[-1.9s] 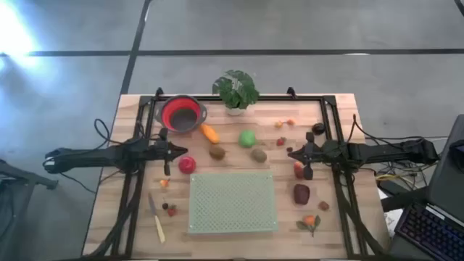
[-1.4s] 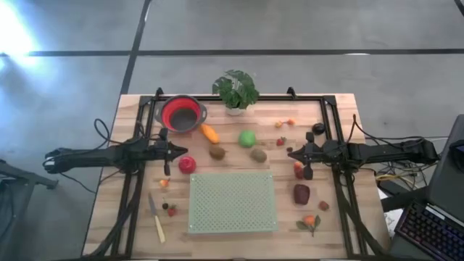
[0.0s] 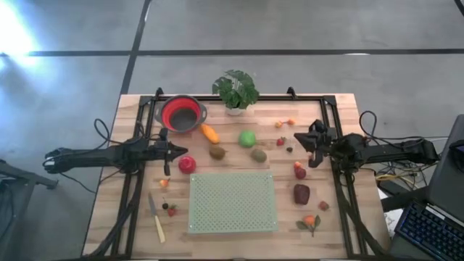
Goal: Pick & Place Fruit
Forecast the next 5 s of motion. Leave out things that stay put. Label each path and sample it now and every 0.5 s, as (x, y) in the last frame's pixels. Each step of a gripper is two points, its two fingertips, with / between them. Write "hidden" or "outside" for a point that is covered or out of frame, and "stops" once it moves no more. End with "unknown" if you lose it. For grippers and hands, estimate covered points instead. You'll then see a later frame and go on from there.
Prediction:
red and gray colander: (181, 114) (181, 114) (181, 114) (181, 114) (181, 114) (181, 114) (181, 114) (181, 113) (177, 111) (182, 116) (199, 145)
robot's left gripper: (189, 152)/(189, 153) (189, 147)/(189, 148) (186, 134)/(186, 136) (186, 126)/(189, 134) (182, 131)/(184, 140) (176, 137)/(179, 145) (175, 129)/(177, 138) (177, 127)/(178, 134) (175, 128)/(175, 129) (176, 133)/(176, 134) (187, 163)/(186, 163)
robot's right gripper: (293, 135)/(293, 135) (289, 139)/(289, 139) (288, 140)/(288, 140) (288, 140)/(288, 140) (286, 144)/(286, 144) stops

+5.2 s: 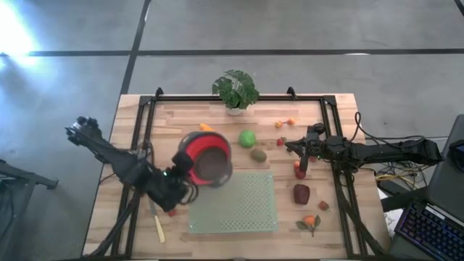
red and gray colander: (207, 159) (209, 171) (212, 184) (215, 196) stops
robot's left gripper: (191, 176)/(191, 176) (195, 200)/(195, 201) (194, 205)/(193, 205) (196, 209)/(195, 210) (198, 205)/(195, 210) (198, 204)/(194, 212) (192, 210)/(188, 219) (182, 200)/(179, 209) (181, 178)/(181, 182) (173, 150)/(174, 152) (159, 155)/(160, 156)

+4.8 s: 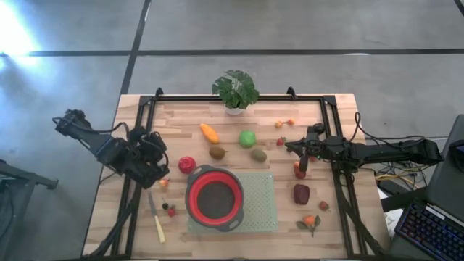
robot's left gripper: (165, 148)/(166, 149) (152, 155)/(155, 162) (145, 161)/(151, 170) (156, 165)/(159, 176) (161, 172)/(163, 182) (162, 177)/(165, 187) (162, 178)/(165, 188) (161, 177)/(164, 187) (161, 178)/(163, 184) (156, 174)/(158, 180) (161, 170)/(163, 176)

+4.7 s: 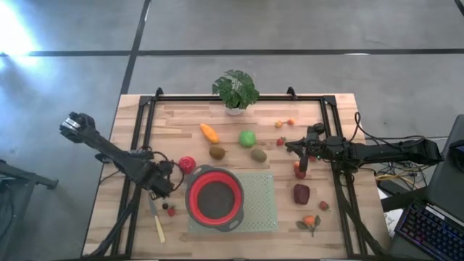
yellow-orange cherry: hidden hidden hidden (181, 162) (192, 170) (203, 177) (210, 182) hidden hidden hidden (218, 195)
robot's left gripper: (155, 172)/(157, 178) (161, 166)/(163, 172) (169, 155)/(171, 162) (184, 161)/(185, 169) (196, 170)/(196, 178) (207, 177)/(206, 185) (213, 176)/(212, 185) (218, 183)/(217, 191) (221, 185)/(220, 193) (221, 182)/(220, 192) (213, 174)/(213, 188)
robot's right gripper: (284, 144)/(284, 144) (284, 144)/(284, 144) (287, 144)/(288, 144) (295, 144)/(295, 144) stops

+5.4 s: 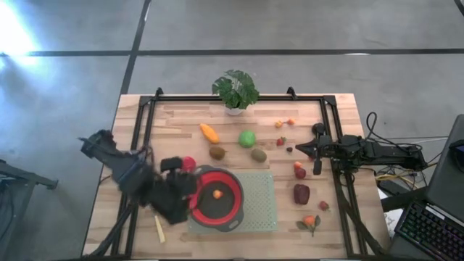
red strawberry: hidden hidden (172, 211) hidden hidden hidden hidden hidden (170, 195) (177, 192) (196, 189)
robot's left gripper: (189, 186)/(191, 199) (163, 206)/(166, 217) (165, 204)/(169, 214) (168, 205)/(171, 214) (169, 207)/(173, 216) (171, 208)/(174, 217) (171, 206)/(174, 215) (172, 209)/(174, 216) (168, 199)/(170, 207) (177, 183)/(179, 192) (204, 186)/(204, 196)

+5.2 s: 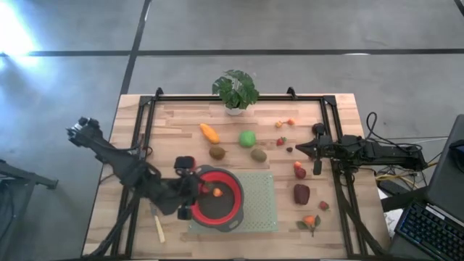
red strawberry: (205, 188) hidden hidden hidden hidden hidden (204, 204) stops
robot's left gripper: (209, 183)/(209, 192) (214, 186)/(214, 195) (214, 189)/(214, 198) (215, 186)/(214, 199) (206, 183)/(206, 197) (181, 188)/(182, 202) (171, 191)/(174, 204) (159, 185)/(163, 196) (159, 186)/(164, 196) (161, 188)/(164, 199) (164, 193)/(166, 204)

